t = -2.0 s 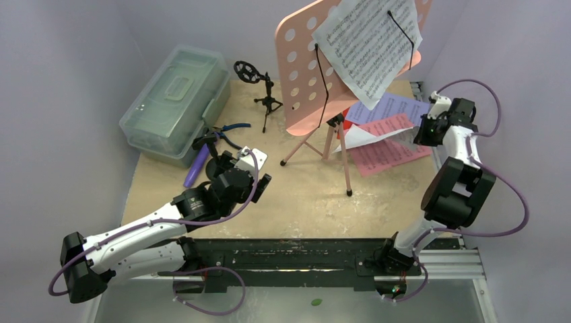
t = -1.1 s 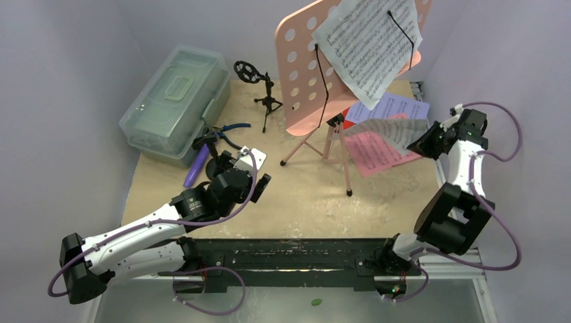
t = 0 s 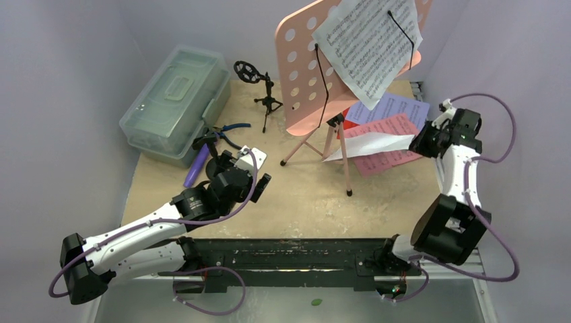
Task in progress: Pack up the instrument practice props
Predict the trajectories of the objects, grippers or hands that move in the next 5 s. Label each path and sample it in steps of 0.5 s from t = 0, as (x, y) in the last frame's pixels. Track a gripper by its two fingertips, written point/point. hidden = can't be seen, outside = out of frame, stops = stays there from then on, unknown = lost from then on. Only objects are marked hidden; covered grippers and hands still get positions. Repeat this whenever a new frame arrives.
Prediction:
white sheet music page: (370, 145) (394, 142) (421, 165) (393, 160) (381, 153) (376, 145) (371, 137) stops
robot's right gripper: (409, 147)/(409, 147) (436, 133)/(436, 133) (461, 140)/(461, 139) (436, 140)/(437, 140) (415, 130)/(416, 130) (408, 126)/(416, 126) (403, 123)/(418, 123) (392, 140)/(413, 133) (372, 149)/(390, 130) (367, 129)/(375, 119) (368, 104)/(364, 105)

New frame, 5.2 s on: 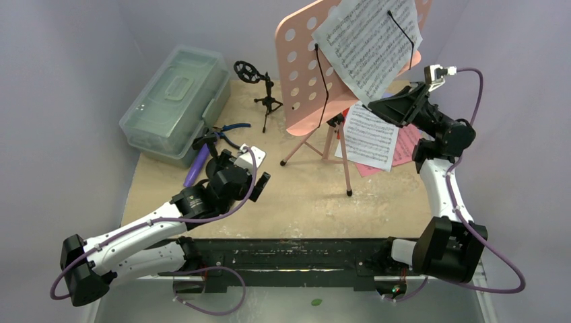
white sheet music page: (368, 43) (368, 44) (365, 55) (358, 88) (354, 125) (359, 183) (365, 195) (366, 195) (366, 195) (362, 186) (353, 180)
robot's left gripper: (233, 164)/(258, 180) (233, 164)/(258, 180) (234, 165)/(259, 180) (263, 171)/(283, 191) (313, 181)/(329, 201) (323, 173)/(337, 171) (315, 194)/(331, 180) (320, 201)/(332, 184) (333, 198)/(339, 181) (338, 196)/(338, 195) (334, 193)/(334, 192)
robot's right gripper: (371, 102)/(364, 103) (369, 103)/(367, 103) (366, 113)/(366, 113) (358, 153)/(358, 153) (353, 176)/(353, 176) (348, 187)/(348, 186) (347, 188)/(347, 187) (347, 188)/(347, 188) (346, 195)/(346, 195) (346, 200)/(346, 199) (346, 218)/(351, 194)

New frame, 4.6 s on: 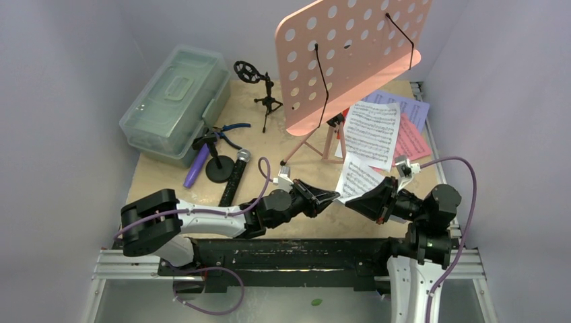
white sheet music page: (360, 183) (350, 179) (332, 185) (317, 189) (321, 189) (325, 189) (345, 167) (365, 143) (381, 127) stops
robot's left gripper: (338, 194)/(338, 194) (326, 191)/(326, 190) (294, 188)/(295, 188) (304, 189)/(305, 190) (306, 189)/(307, 190) (308, 185)/(309, 186) (266, 165)/(285, 189) (246, 164)/(268, 187) (244, 163)/(266, 185) (242, 162)/(265, 184) (244, 161)/(268, 180)
robot's right gripper: (347, 201)/(347, 200) (347, 220)/(352, 190) (350, 213)/(359, 177) (356, 185)/(367, 156) (357, 188)/(363, 161) (354, 179)/(354, 179) (394, 151)/(394, 151) (414, 129)/(415, 129) (402, 117)/(408, 116) (398, 119)/(425, 118) (371, 143)/(395, 131)

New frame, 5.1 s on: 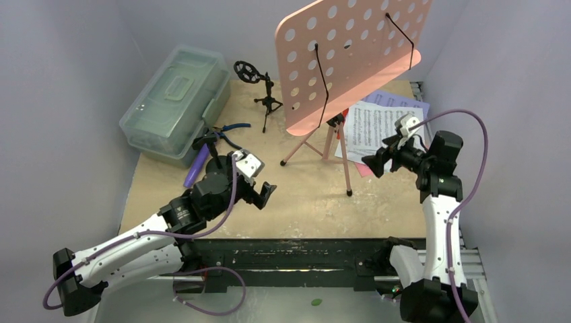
pink perforated music stand: (344, 71) (344, 71) (344, 71) (345, 72) (346, 73) (337, 77) (326, 73) (332, 79) (349, 89) (355, 92) (355, 91)
robot's left gripper: (254, 165)/(276, 185) (285, 166)/(302, 188) (295, 145)/(310, 161) (305, 129)/(314, 137) (314, 135)/(316, 137) (322, 143)/(324, 145) (323, 144)/(325, 146) (325, 146)/(326, 148) (323, 145)/(328, 151) (316, 139)/(323, 144) (331, 153)/(335, 150)
robot's right gripper: (363, 157)/(383, 140) (355, 173)/(370, 149) (352, 173)/(367, 150) (340, 157)/(353, 140) (340, 143)/(341, 142) (337, 146)/(337, 145) (337, 144)/(337, 143) (337, 146)/(338, 145) stops

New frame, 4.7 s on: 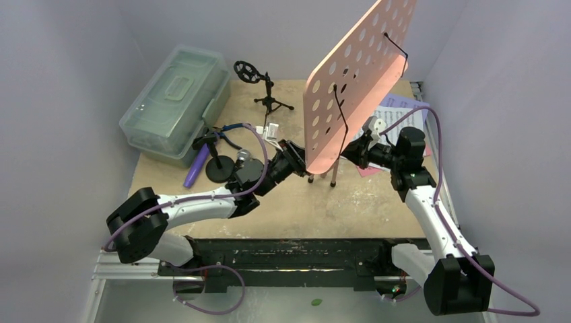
robot's left gripper: (324, 150)/(330, 152) (331, 144)/(336, 139) (332, 136)/(333, 134) (335, 134)/(334, 133) (324, 146)/(322, 137) (317, 138)/(320, 137) (326, 135)/(326, 135) (325, 133)/(325, 132) stops

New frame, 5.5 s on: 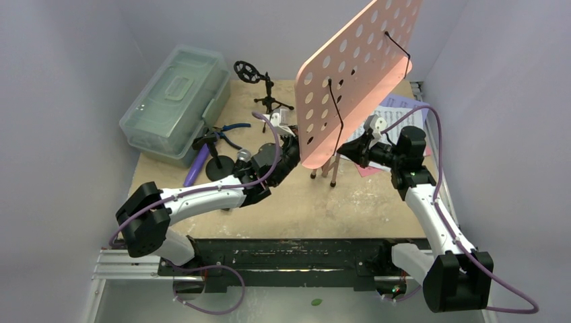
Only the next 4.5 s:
robot's left gripper: (329, 135)/(330, 135) (332, 144)/(333, 144) (320, 147)/(327, 148) (329, 137)/(341, 141) (334, 134)/(339, 135) (334, 136)/(337, 135) (333, 140)/(340, 137) (325, 133)/(336, 132) (333, 130)/(334, 130) (330, 137)/(332, 134)

